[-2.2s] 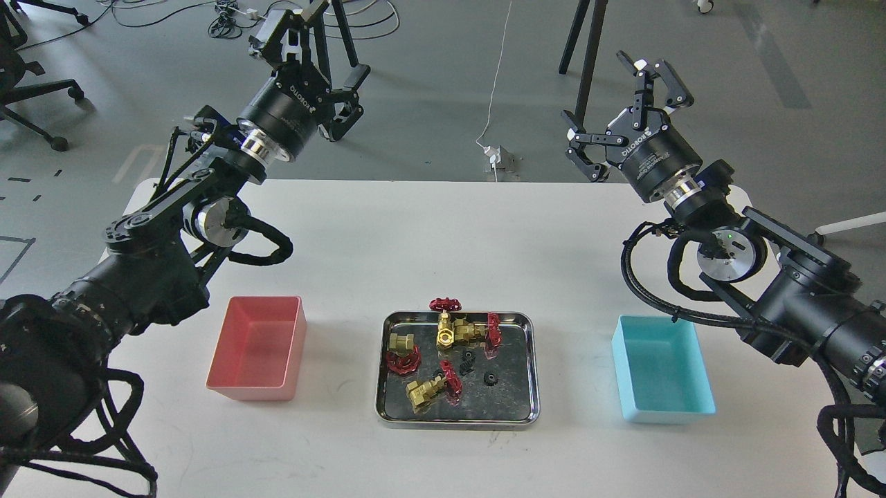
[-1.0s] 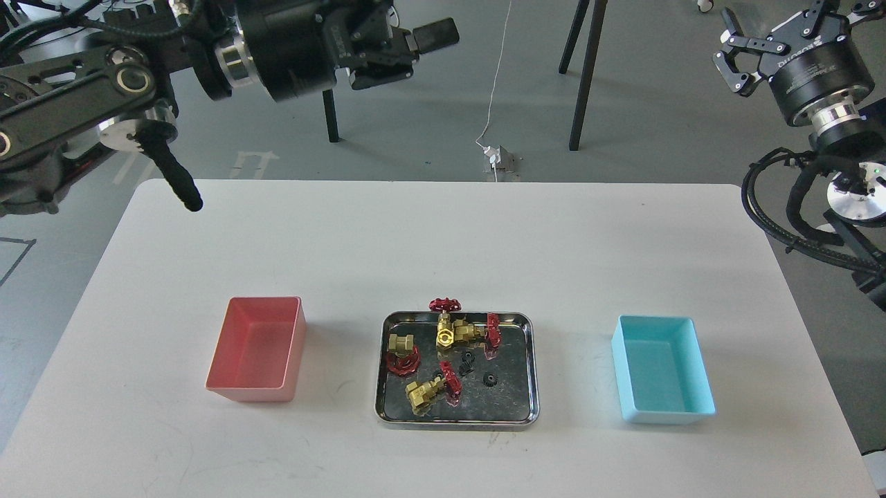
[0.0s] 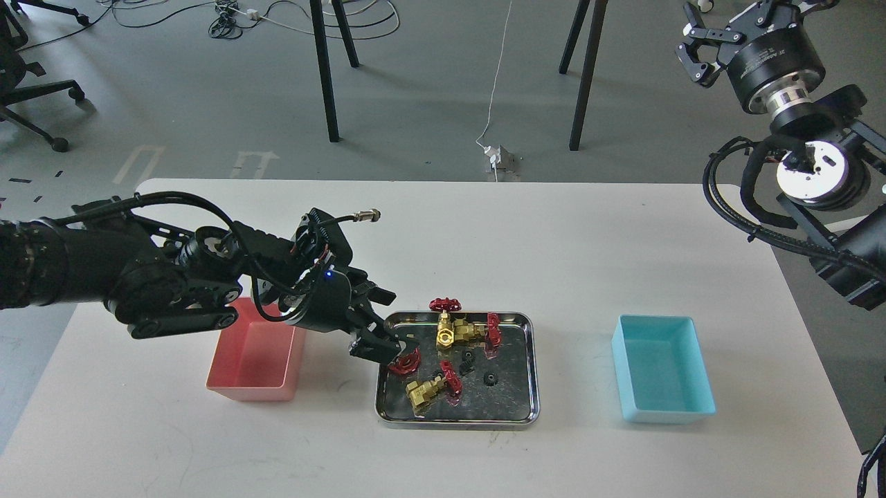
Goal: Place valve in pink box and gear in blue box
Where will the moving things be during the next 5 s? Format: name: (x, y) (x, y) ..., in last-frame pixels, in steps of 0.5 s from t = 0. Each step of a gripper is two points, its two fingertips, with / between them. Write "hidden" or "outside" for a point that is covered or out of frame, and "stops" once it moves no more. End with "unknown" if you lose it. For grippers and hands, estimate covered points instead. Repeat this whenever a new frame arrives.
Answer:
brass valve with red handwheel: (401, 354) (401, 354) (401, 353) (375, 325) (324, 276) (276, 298) (268, 326) (277, 330) stops
robot's left gripper: (404, 350)/(382, 308) (422, 364)/(403, 326) (406, 356)/(396, 332) (404, 345)/(402, 341) (332, 274)/(329, 270) (250, 303)/(247, 299) (262, 326)/(258, 321) (274, 345)/(250, 313) (281, 245)/(247, 221) outside/(347, 51) outside/(375, 72)
robot's right gripper: outside/(690, 2) outside/(691, 11) outside/(691, 25) outside/(691, 31) outside outside outside outside outside (498, 291)/(535, 256) (500, 398)/(515, 360)

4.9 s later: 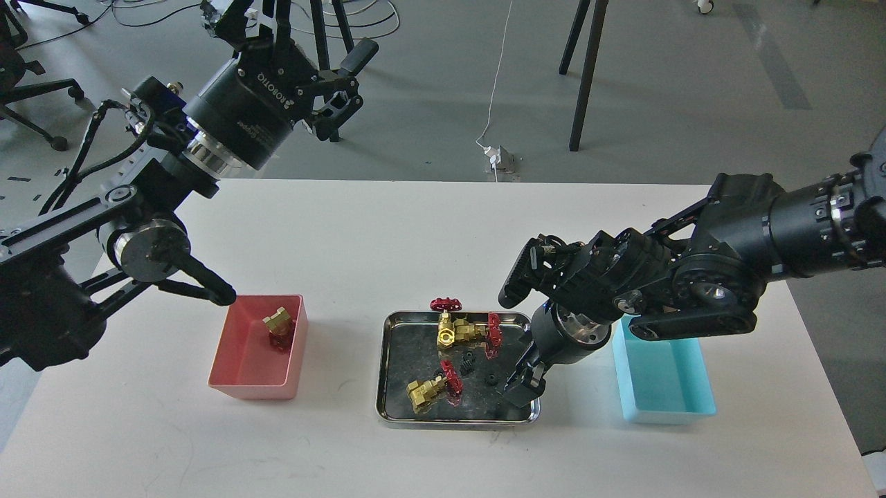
robot's left gripper: outside/(375, 68) (334, 11)/(378, 84) (338, 23)/(381, 94) (340, 35)/(382, 104) (344, 41)/(386, 109) (347, 46)/(389, 114) (353, 51)/(393, 118) (354, 54)/(394, 121) stops
robot's right gripper: (504, 387)/(521, 351) (495, 385)/(512, 352) (488, 383)/(505, 353) (483, 380)/(502, 352) (484, 384)/(503, 357) (483, 388)/(501, 362) (477, 388)/(493, 365) (479, 390)/(493, 369) (480, 387)/(491, 370) (484, 384)/(490, 374) (470, 381)/(476, 372)

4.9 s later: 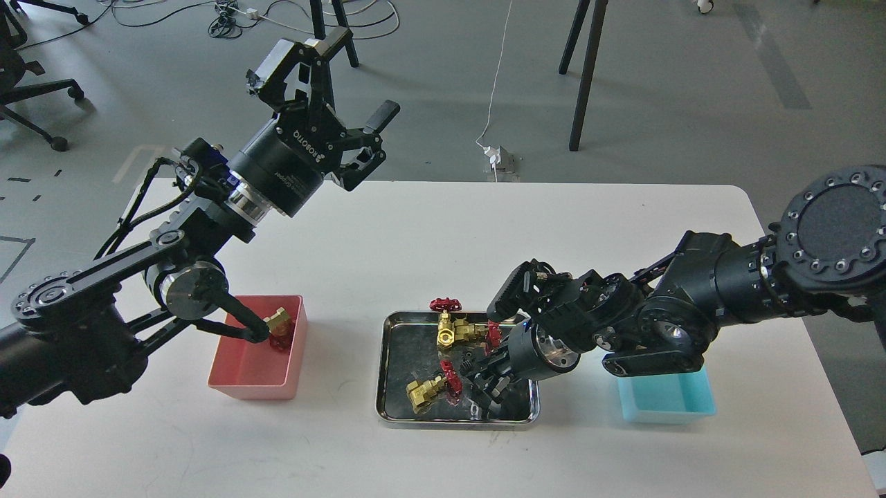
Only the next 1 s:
small black gear: (472, 376) (512, 345) (669, 316)
robot's left gripper: (357, 59)/(397, 125) (368, 61)/(408, 127) (382, 63)/(423, 129)
robot's right gripper: (476, 377)/(482, 368) (498, 357)/(505, 348) (664, 326)/(676, 318)

